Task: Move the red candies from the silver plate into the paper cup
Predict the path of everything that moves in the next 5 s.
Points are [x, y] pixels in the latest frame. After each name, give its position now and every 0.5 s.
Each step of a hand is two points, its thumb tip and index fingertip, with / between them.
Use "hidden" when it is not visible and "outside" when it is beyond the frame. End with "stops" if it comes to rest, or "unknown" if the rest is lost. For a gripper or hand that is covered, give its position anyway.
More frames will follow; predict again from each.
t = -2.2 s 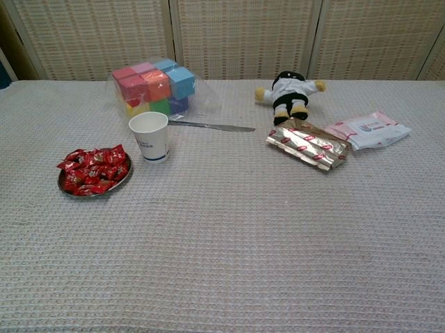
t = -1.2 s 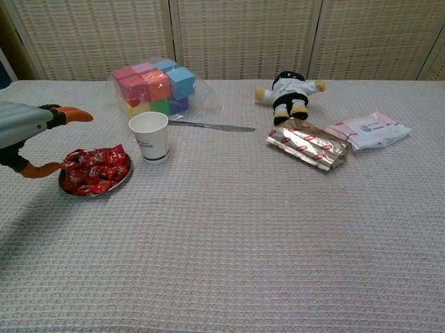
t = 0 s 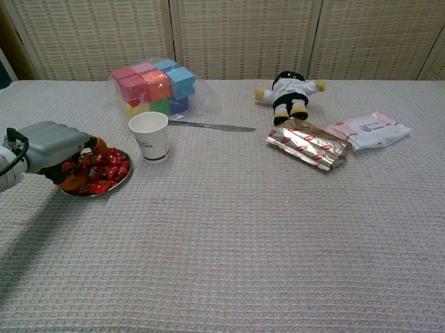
red candy: [65, 166] hidden [45, 175] [45, 175] [45, 175] [45, 175] [45, 175] [45, 175] [45, 175] hidden hidden
red candy: [91, 160] [88, 161] [86, 163] [85, 162] [79, 138] [116, 106] hidden hidden hidden hidden hidden
red candy: [115, 157] [115, 157] [116, 157] [118, 157] [118, 157] [118, 157] [118, 157] [118, 157] [118, 157] [118, 163] [120, 167]
robot hand with orange fingertips: [88, 179]/[106, 157] [89, 177]/[104, 162] [96, 174]/[99, 167] [98, 171]/[98, 164] [95, 145]/[92, 140] [130, 113]/[129, 109] [139, 115]/[147, 96] [138, 123]/[159, 85] [96, 176]/[122, 130] [98, 185]/[121, 158] [96, 184]/[109, 168]

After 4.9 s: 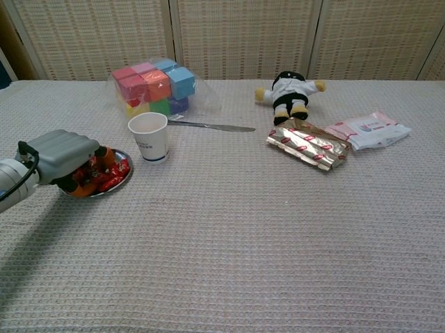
red candy: [102, 175] [97, 175] [98, 170] [95, 143] [117, 113] [142, 106] [153, 111] [152, 119] [156, 131] [166, 184] [168, 195]
red candy: [90, 177] [88, 178] [86, 177] [82, 154] [104, 127] [129, 120] [140, 124] [140, 128] [142, 129] [144, 130] hidden
robot hand with orange fingertips: [97, 184]/[110, 166] [95, 183]/[104, 172] [97, 176]/[105, 165] [98, 148]/[100, 139] [122, 118]/[121, 109] [147, 111]/[146, 102] [158, 116]/[157, 107] [155, 124]/[155, 115] [154, 123]/[158, 115] [153, 116]/[160, 112] [157, 117]/[173, 96]

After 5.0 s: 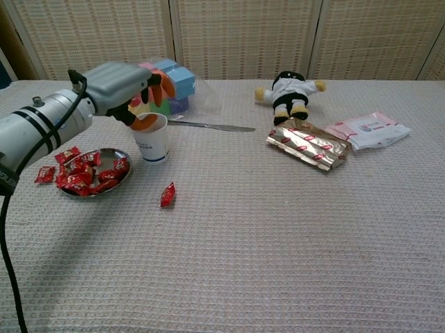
red candy: [168, 195] [168, 195] [168, 195] [166, 197] [161, 187] [157, 119] hidden hidden hidden hidden hidden
robot hand with orange fingertips: [157, 117]/[173, 96] [123, 184]/[150, 153] [151, 213]/[179, 181] [160, 211]/[178, 190] [160, 193]/[165, 186] [156, 125]/[160, 118] [156, 118]/[164, 106] [122, 143]/[139, 116] [65, 178]/[90, 131] [66, 187]/[91, 157] [71, 185]/[86, 170]

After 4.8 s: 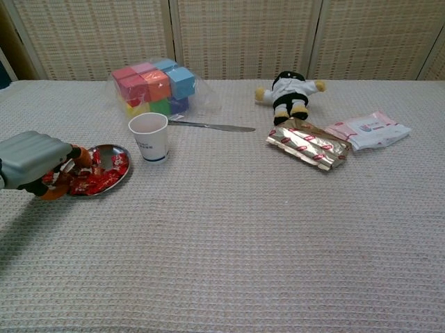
red candy: [79, 186] [84, 182] [82, 170] [91, 128] [137, 116] [152, 117] [147, 125] [146, 130] stops
red candy: [65, 180] [62, 180] [42, 202] [38, 207] [38, 207] [38, 207] [38, 207] [38, 207] [38, 207] [35, 209] [38, 192]
red candy: [100, 186] [94, 183] [89, 183] stops
robot hand with orange fingertips: [68, 186]/[88, 166] [76, 184]/[82, 174] [77, 174]/[75, 169] [86, 134]/[83, 129] [131, 121]/[129, 116] [150, 118]/[156, 110] [137, 116]/[152, 101] [82, 156]/[100, 134] [44, 213]/[64, 191] [37, 219]/[50, 206] [53, 194]/[51, 189]

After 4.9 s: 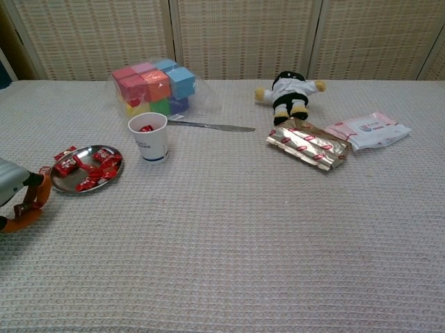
silver plate: [86, 169] [86, 169] [86, 169] [86, 169] [86, 169] [86, 169] [93, 166] [104, 163] stops
red candy: [45, 175] [45, 175] [45, 175] [45, 175] [45, 175] [45, 175] [45, 175] [45, 175] [45, 175] [49, 177] [57, 178]
red candy: [26, 209] [86, 124] [138, 114] [152, 128] stops
red candy: [88, 183] [88, 183] [88, 183] [88, 183] [88, 183] [88, 183] [95, 181] [107, 176] [111, 175] stops
red candy: [112, 161] [112, 161] [112, 161] [112, 161] [112, 161] [112, 161] [117, 159] [126, 156] stops
robot hand with orange fingertips: [41, 211]/[40, 205] [101, 126]/[98, 121] [148, 117]/[149, 111] [158, 120]/[175, 95] [80, 144]/[103, 111] [35, 170]/[63, 131] [52, 185]/[82, 142] [66, 177]/[94, 135] [41, 180]/[65, 143] [30, 185]/[43, 165] [40, 186]/[49, 173]

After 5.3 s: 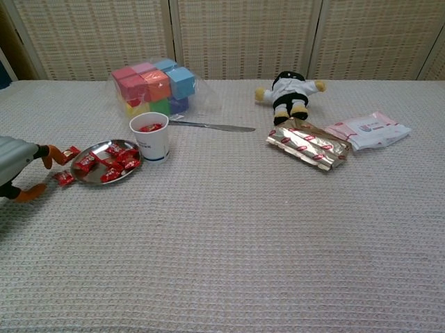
silver plate: [107, 162] [104, 160] [89, 158] [86, 160] [82, 166] stops
red candy: [63, 178] [63, 179] [56, 180] [54, 183] [51, 194] [51, 197] [51, 197] [52, 198] [54, 200] [43, 194] [78, 120]
red candy: [67, 155] [68, 154] [63, 153] hidden [57, 153] stops
red candy: [111, 175] [109, 172] [93, 168] [91, 169] [91, 177] stops
red candy: [128, 155] [124, 151] [109, 154] [105, 156] [101, 160] [100, 164] stops
robot hand with orange fingertips: [46, 186]/[64, 163] [61, 185]/[73, 172] [59, 184]/[63, 175] [57, 187]/[62, 177] [51, 198]/[59, 187] [47, 200]/[55, 190] [42, 201]/[56, 184] [40, 205]/[53, 190] [46, 209]/[57, 196] [42, 201]/[46, 190] [76, 126]/[79, 116]

